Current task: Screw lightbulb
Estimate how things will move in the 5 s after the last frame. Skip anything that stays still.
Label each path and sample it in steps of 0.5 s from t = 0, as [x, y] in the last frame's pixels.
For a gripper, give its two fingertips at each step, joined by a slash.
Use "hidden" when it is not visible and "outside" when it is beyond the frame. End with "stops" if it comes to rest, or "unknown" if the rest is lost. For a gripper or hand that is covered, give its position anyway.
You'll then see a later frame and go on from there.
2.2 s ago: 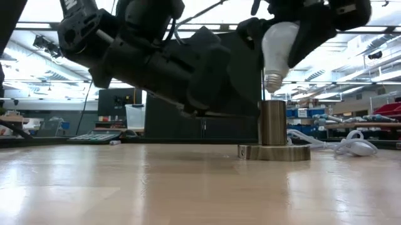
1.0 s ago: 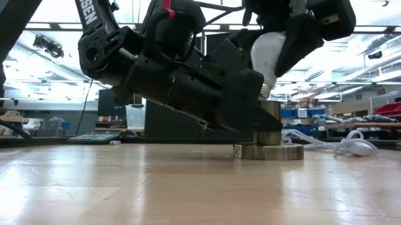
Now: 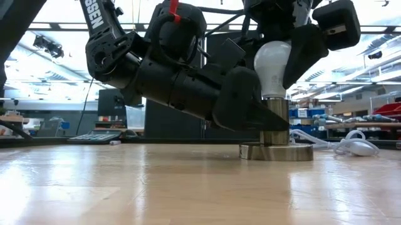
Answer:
white light bulb: [273, 73] [273, 74] [273, 75] [270, 76] [266, 77] [262, 78] [262, 76] [264, 74] stops
robot's right gripper: [282, 87]/[249, 91] [273, 91]/[250, 95] [265, 90]/[257, 99] [257, 90]/[263, 100] [259, 87]/[262, 100] [276, 84]/[271, 97] [288, 78]/[257, 83] [295, 79]/[263, 88] [286, 73]/[252, 84] [275, 76]/[243, 86] [270, 94]/[240, 99]

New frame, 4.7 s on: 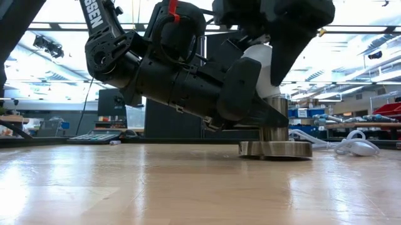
white light bulb: [265, 74] [264, 70] [263, 61] [273, 66] [273, 76] [275, 72] [275, 70] [274, 69] [275, 70] [276, 72] [274, 74]
robot's right gripper: [273, 87]/[241, 94] [266, 94]/[241, 98] [265, 75]/[244, 82] [279, 81]/[256, 88] [288, 92]/[256, 95] [286, 92]/[257, 92] [289, 91]/[260, 94] [288, 86]/[260, 95] [278, 88]/[254, 95] [286, 91]/[259, 98] [279, 91]/[254, 98]

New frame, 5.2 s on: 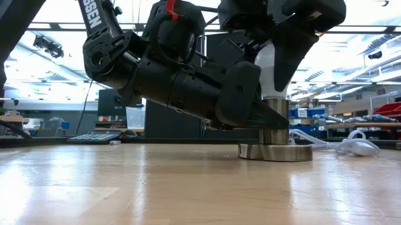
white light bulb: [274, 74] [274, 77] [274, 77] [272, 76] [272, 73] [271, 77] [274, 76] [279, 73] [281, 70] stops
brushed metal lamp base with socket: [275, 136] [273, 135] [272, 135] [272, 133] [274, 129] [272, 135] [276, 136] [280, 135] [283, 135] stops
bundled white power cord: [345, 144] [345, 144] [345, 144] [345, 144] [345, 144] [345, 144] [345, 144] [349, 145] [353, 145] [357, 145] [359, 145]
robot's left gripper: [275, 126]/[287, 125] [273, 126]/[286, 124] [271, 125]/[283, 126] [272, 120]/[284, 120] [272, 123]/[284, 124] [270, 127]/[282, 129] [274, 129]/[285, 130] [280, 129]/[289, 131] [283, 127]/[291, 130] [286, 128]/[294, 129] [286, 129]/[294, 130]
robot's right gripper: [275, 92]/[252, 99] [264, 96]/[262, 102] [253, 96]/[264, 103] [248, 75]/[255, 88] [249, 60]/[253, 76] [279, 39]/[270, 56] [307, 47]/[275, 53] [318, 74]/[283, 74] [311, 80]/[271, 83] [309, 82]/[266, 86] [303, 81]/[259, 87]

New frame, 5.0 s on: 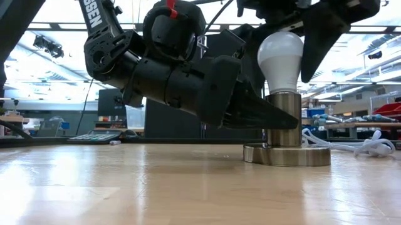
white light bulb: [282, 69] [283, 69] [283, 69] [279, 69] [281, 73] [279, 73] stops
robot's left gripper: [286, 129]/[294, 130] [286, 129]/[294, 129] [286, 128]/[294, 129] [283, 128]/[292, 127] [280, 128]/[291, 125] [277, 127]/[289, 122] [277, 127]/[289, 122] [277, 125]/[289, 121] [277, 127]/[289, 123] [276, 130]/[288, 126] [277, 130]/[288, 127]
robot's right gripper: [303, 81]/[259, 87] [298, 84]/[256, 88] [293, 84]/[258, 89] [280, 84]/[256, 90] [272, 91]/[268, 96] [256, 92]/[271, 98] [256, 92]/[272, 98] [255, 74]/[268, 87] [247, 47]/[255, 64] [308, 33]/[292, 48] [354, 34]/[312, 44]

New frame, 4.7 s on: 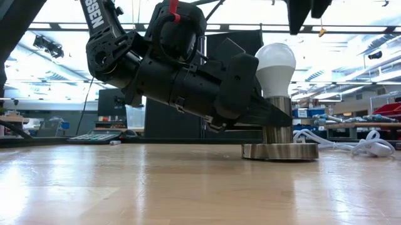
white light bulb: [276, 76] [278, 74] [281, 71] [283, 69] [284, 67] [284, 66] [285, 66] [284, 69] [280, 72] [278, 73] [276, 69]
brushed metal lamp base with socket: [279, 134] [281, 135] [284, 136] [286, 136] [288, 136] [288, 135] [288, 135] [286, 135] [282, 133] [280, 131] [281, 126]
robot's left gripper: [276, 130]/[288, 127] [280, 130]/[290, 128] [284, 130]/[293, 129] [287, 133]/[293, 131] [288, 134]/[293, 131] [288, 134]/[293, 131] [288, 133]/[294, 129] [284, 132]/[292, 130] [278, 129]/[290, 124] [277, 124]/[290, 119] [277, 124]/[290, 119]
robot's right gripper: [317, 18]/[294, 34] [360, 59]/[312, 64] [331, 85]/[288, 91] [320, 86]/[265, 90] [314, 84]/[255, 87] [302, 76]/[249, 79] [291, 83]/[252, 83] [282, 87]/[254, 90] [260, 92]/[256, 94] [251, 91]/[263, 95] [251, 88]/[261, 93]

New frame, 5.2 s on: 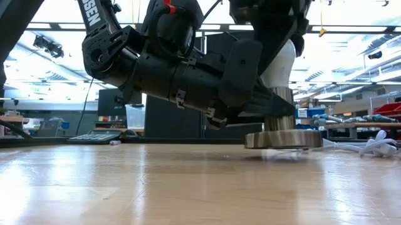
white light bulb: [276, 66] [276, 71] [280, 70] [283, 67] stops
brushed metal lamp base with socket: [282, 124] [281, 127] [284, 132] [288, 136] [289, 136] [288, 136] [288, 135] [289, 135] stops
robot's left gripper: [278, 121]/[291, 115] [277, 124]/[290, 119] [284, 127]/[294, 122] [288, 130]/[296, 127] [288, 130]/[296, 127] [287, 130]/[295, 127] [288, 129]/[296, 126] [288, 130]/[296, 127] [289, 130]/[296, 126] [290, 127]/[297, 123] [290, 126]/[297, 122]
robot's right gripper: [254, 77]/[263, 86] [261, 50]/[264, 66] [308, 31]/[277, 48] [322, 84]/[268, 77] [319, 75]/[255, 71] [309, 79]/[245, 74] [315, 88]/[268, 90] [315, 84]/[257, 85] [312, 82]/[247, 76] [299, 80]/[247, 76] [296, 78]/[249, 77]

